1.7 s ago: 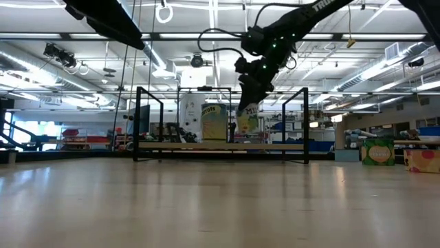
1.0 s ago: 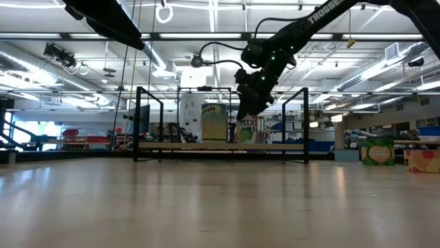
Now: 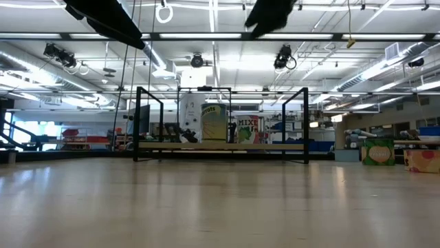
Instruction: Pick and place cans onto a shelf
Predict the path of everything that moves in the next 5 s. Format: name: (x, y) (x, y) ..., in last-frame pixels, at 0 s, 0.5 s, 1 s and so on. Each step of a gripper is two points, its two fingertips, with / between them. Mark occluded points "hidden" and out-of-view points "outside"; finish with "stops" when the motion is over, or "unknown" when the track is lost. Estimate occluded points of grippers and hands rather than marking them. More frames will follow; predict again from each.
robot's left gripper: (144, 47)/(141, 37) (143, 48)/(142, 36) (129, 54)/(113, 27) (132, 49)/(116, 20) (132, 50)/(116, 20) (132, 50)/(116, 20) (132, 50)/(116, 20) (132, 49)/(117, 19) (133, 48)/(117, 18) stops
robot's right gripper: (248, 24)/(251, 36) outside outside outside outside outside outside outside outside outside (354, 52)/(327, 66)

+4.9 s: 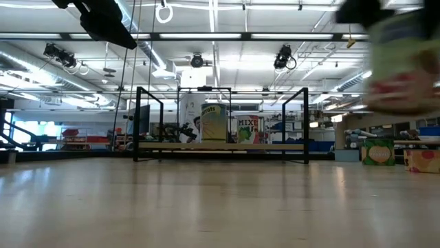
yellow spaghetti sauce can: (404, 63) (338, 87) (272, 111) (255, 121) (252, 126) (252, 127) (252, 127) (252, 127) (250, 127) (248, 127) (246, 127)
robot's left gripper: (134, 47)/(119, 15) (134, 47)/(119, 15) (136, 44)/(122, 10) (139, 39)/(125, 4) (140, 38)/(126, 2) (140, 38)/(126, 2) (140, 38)/(126, 2) (140, 38)/(127, 1) (141, 37)/(127, 0) (141, 37)/(127, 0) (143, 34)/outside
robot's right gripper: (420, 42)/(376, 63) (274, 72)/(262, 74) (269, 104)/(256, 102) (260, 114)/(248, 111) (254, 114)/(242, 110) (262, 81)/(256, 80) (285, 33)/(282, 39) (256, 65)/(256, 65) (268, 112)/(266, 107) (268, 109)/(266, 106) (248, 61)/(250, 61)

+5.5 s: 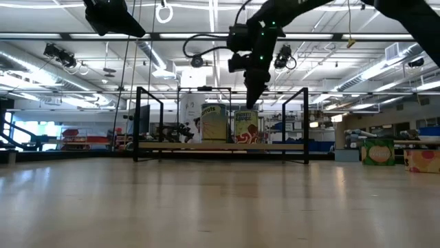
robot's right gripper: (248, 107)/(247, 106) (246, 105)/(244, 105) (250, 115)/(247, 113) (248, 115)/(246, 114) (245, 111)/(243, 114) (245, 106)/(243, 109) (243, 112)/(243, 116) (241, 111)/(241, 116) (241, 102)/(241, 106) (246, 106)/(245, 108) (248, 115)/(248, 116)

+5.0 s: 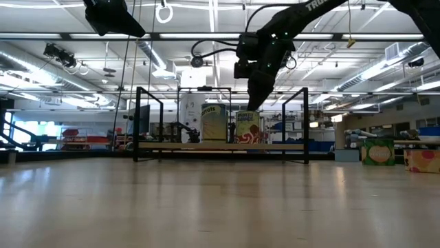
green peaches can: (378, 152) (378, 152) (378, 152) (378, 152) (378, 152) (378, 152) (378, 152) (378, 152) (378, 152) (376, 152) (368, 145)
robot's right gripper: (248, 115)/(248, 116) (247, 112)/(247, 113) (247, 107)/(247, 109) (273, 36)/(271, 41) (402, 20)/(394, 29) (402, 99)/(396, 105) (377, 117)/(373, 118) (362, 115)/(381, 119) (358, 135)/(391, 138) (359, 145)/(394, 149) (355, 148)/(387, 150)

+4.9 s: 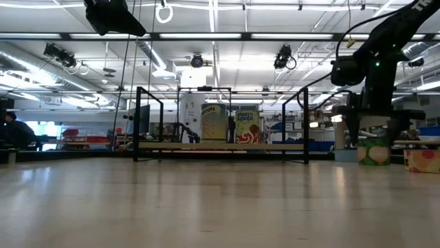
green peaches can: (374, 152) (344, 120) (315, 89) (285, 57) (267, 80) (276, 101) (276, 115) (278, 123) (280, 130) stops
robot's right gripper: (354, 146)/(386, 149) (356, 146)/(383, 149) (342, 99)/(365, 100) (274, 52)/(292, 56) (259, 72)/(267, 76) (270, 96)/(271, 98) (270, 112)/(271, 113) (276, 126)/(277, 127) (277, 126)/(276, 126) (251, 96)/(255, 93) (246, 117)/(252, 110)

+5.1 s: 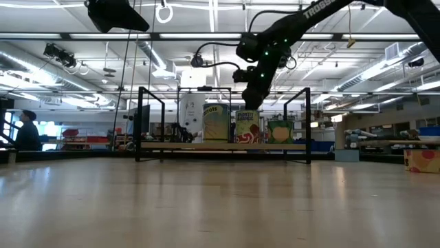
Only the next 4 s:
robot's left gripper: (147, 28)/outside (148, 26)/outside (148, 26)/outside (148, 26)/outside (148, 26)/outside (155, 16)/outside outside outside outside
robot's right gripper: (246, 117)/(251, 110) (243, 117)/(249, 111) (262, 70)/(270, 67) (314, 55)/(327, 59) (313, 2)/(311, 30) outside/(287, 12) outside/(296, 16) outside/(292, 31) (283, 27)/(279, 58)

